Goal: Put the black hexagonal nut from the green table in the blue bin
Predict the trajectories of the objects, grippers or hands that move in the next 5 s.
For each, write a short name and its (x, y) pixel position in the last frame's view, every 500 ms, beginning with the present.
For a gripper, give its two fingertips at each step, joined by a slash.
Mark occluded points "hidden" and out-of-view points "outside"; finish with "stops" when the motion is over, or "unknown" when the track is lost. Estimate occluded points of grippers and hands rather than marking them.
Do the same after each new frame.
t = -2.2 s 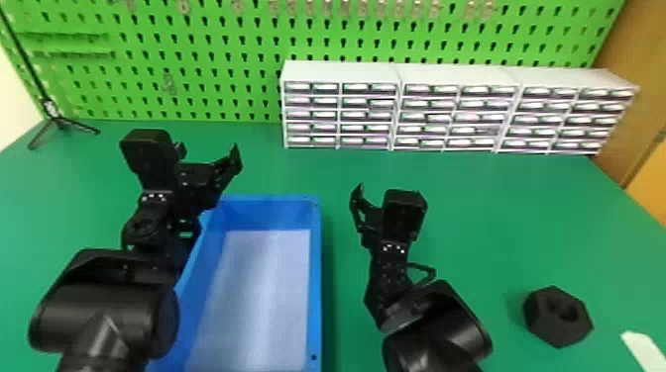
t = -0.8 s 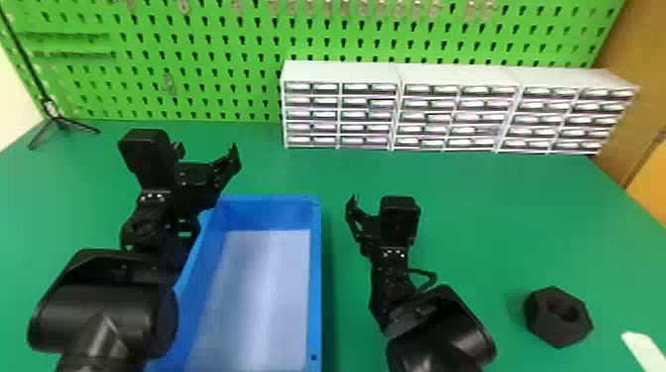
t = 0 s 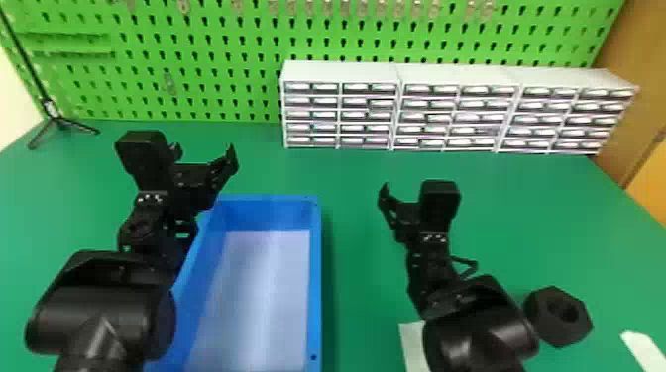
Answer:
robot's left gripper: (183, 146)/(230, 148) (180, 148)/(228, 149) (174, 148)/(222, 149) (166, 148)/(215, 148) (151, 147)/(201, 147) (143, 145)/(194, 146) (138, 147)/(189, 148) (132, 148)/(184, 150) stops
robot's right gripper: (391, 183)/(437, 185) (425, 178)/(472, 179) (482, 177)/(534, 177) (538, 202)/(594, 202) (578, 253)/(634, 247) (607, 261)/(655, 240) (630, 297)/(664, 267) (614, 322)/(638, 289) (611, 330)/(633, 294) stops

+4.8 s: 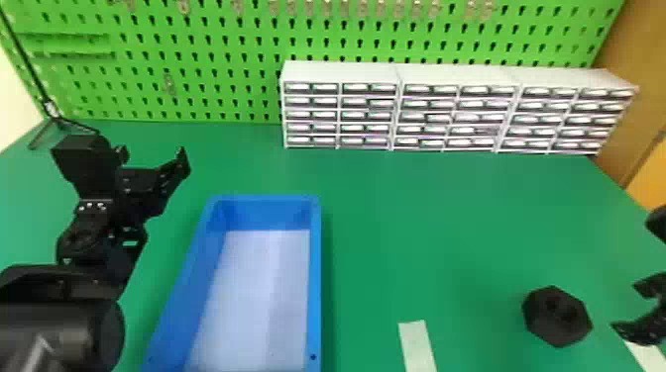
black hexagonal nut: (558, 317) (558, 317) (558, 317) (558, 317) (558, 317) (558, 317) (558, 317) (558, 317) (555, 319) (553, 314) (557, 292)
robot's right gripper: (611, 329)/(633, 294) (610, 330)/(631, 294) (604, 329)/(625, 294) (572, 321)/(590, 285) (546, 326)/(562, 286) (541, 340)/(556, 299) (531, 347)/(546, 308) (537, 352)/(552, 313) (531, 352)/(542, 325) (535, 336)/(538, 329) (537, 333)/(540, 326)

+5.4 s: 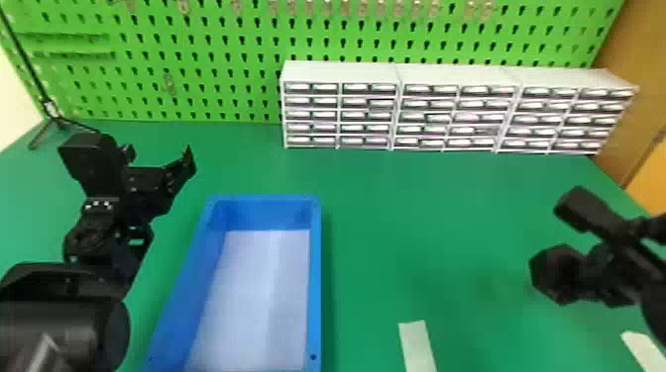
black hexagonal nut: (561, 274) (547, 208) (476, 168) (409, 175) (342, 182) (286, 188) (274, 196) (262, 203) (254, 234) (246, 266) (237, 289)
robot's right gripper: (546, 292)/(550, 285) (531, 226)/(536, 220) (457, 184)/(461, 178) (364, 190)/(367, 183) (306, 204)/(309, 196) (272, 217)/(274, 208) (257, 230)/(258, 220) (256, 232)/(257, 222) (256, 234)/(257, 218) (265, 252)/(267, 197) (270, 251)/(272, 189)

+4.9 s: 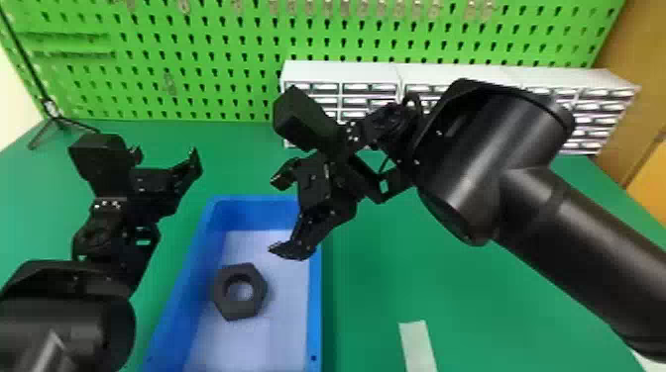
robot's left gripper: (143, 149)/(194, 151) (144, 147)/(194, 149) (144, 146)/(195, 147) (148, 146)/(198, 147) (150, 146)/(200, 147) (147, 148)/(197, 148) (146, 149)/(196, 148) (147, 152)/(196, 152) (147, 162)/(196, 161) stops
robot's right gripper: (269, 252)/(272, 190) (273, 230)/(280, 170) (306, 162)/(329, 118) (358, 138)/(390, 105) (394, 137)/(435, 115) (426, 138)/(475, 131) (436, 149)/(487, 148) (440, 160)/(492, 162) (438, 171)/(491, 173) stops

